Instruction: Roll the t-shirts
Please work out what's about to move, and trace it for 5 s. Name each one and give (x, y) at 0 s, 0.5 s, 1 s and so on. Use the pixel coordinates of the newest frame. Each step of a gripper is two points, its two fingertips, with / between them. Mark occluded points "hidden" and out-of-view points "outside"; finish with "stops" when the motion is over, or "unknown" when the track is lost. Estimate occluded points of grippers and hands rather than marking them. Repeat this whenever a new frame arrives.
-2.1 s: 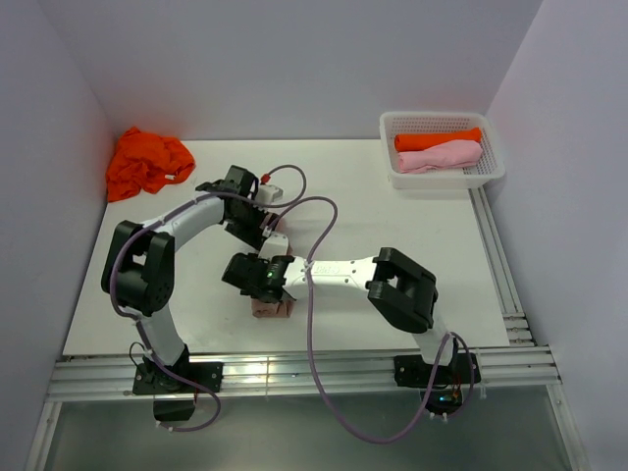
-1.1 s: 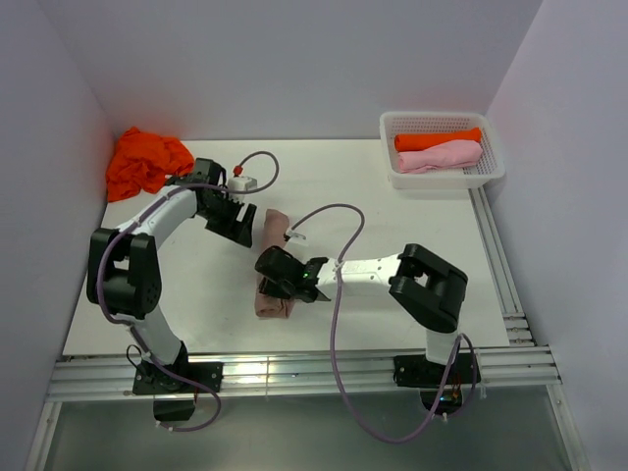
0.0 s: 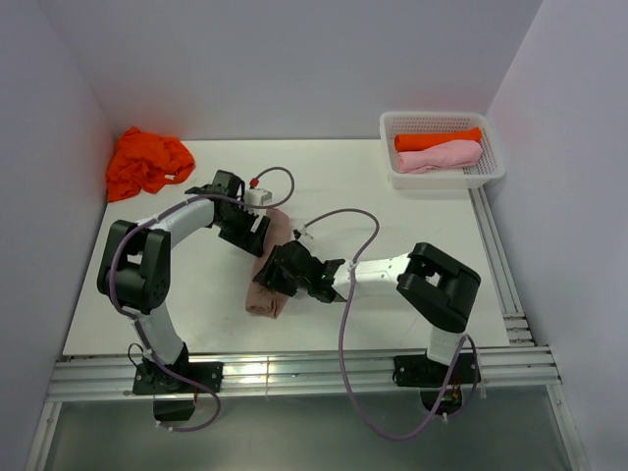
dusty-pink rolled t-shirt with print: (271, 263) (271, 263) (271, 263) (271, 263) (271, 263) (271, 263) (272, 260) (287, 241) (314, 207) (389, 157) (430, 151)
robot's left gripper: (243, 245)/(262, 255) (242, 245)/(261, 255) (243, 246)/(262, 256) (243, 246)/(262, 256) (243, 246)/(262, 256) (244, 246)/(263, 256) (244, 226)/(263, 236) (222, 203)/(243, 212) (218, 204)/(240, 214) stops
robot's right gripper: (255, 278)/(269, 284) (261, 269)/(281, 276) (272, 253)/(294, 262) (267, 257)/(288, 267) (263, 255)/(282, 266) (269, 260)/(277, 265) (274, 262)/(275, 262) (285, 251)/(287, 252) (310, 202)/(312, 204) (397, 142)/(397, 145) (434, 145)/(434, 148)

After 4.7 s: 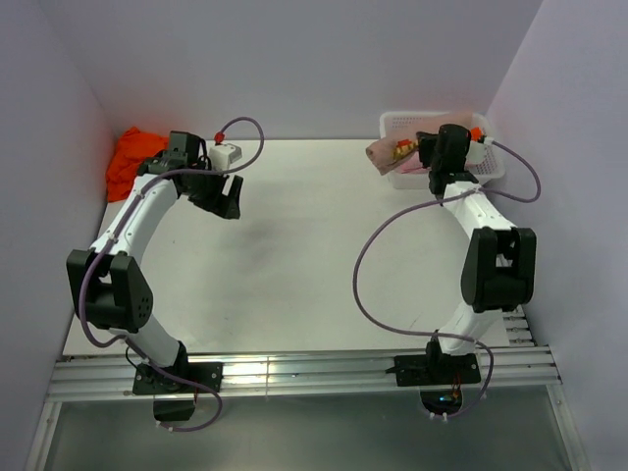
dusty-pink rolled t-shirt with print: (418, 143) (436, 155) (436, 156) (436, 156) (437, 157) (437, 158) (437, 158) (437, 158) (437, 160) (438, 164) (440, 169)
robot's right gripper: (420, 136)/(420, 139) (436, 149)/(436, 152) (437, 151)/(436, 154) (436, 149)/(436, 163) (436, 150)/(436, 167) (437, 146)/(436, 164) (433, 150)/(433, 163) (435, 144)/(435, 152) (435, 151)/(435, 159) (435, 160)/(436, 167) (441, 147)/(442, 156)

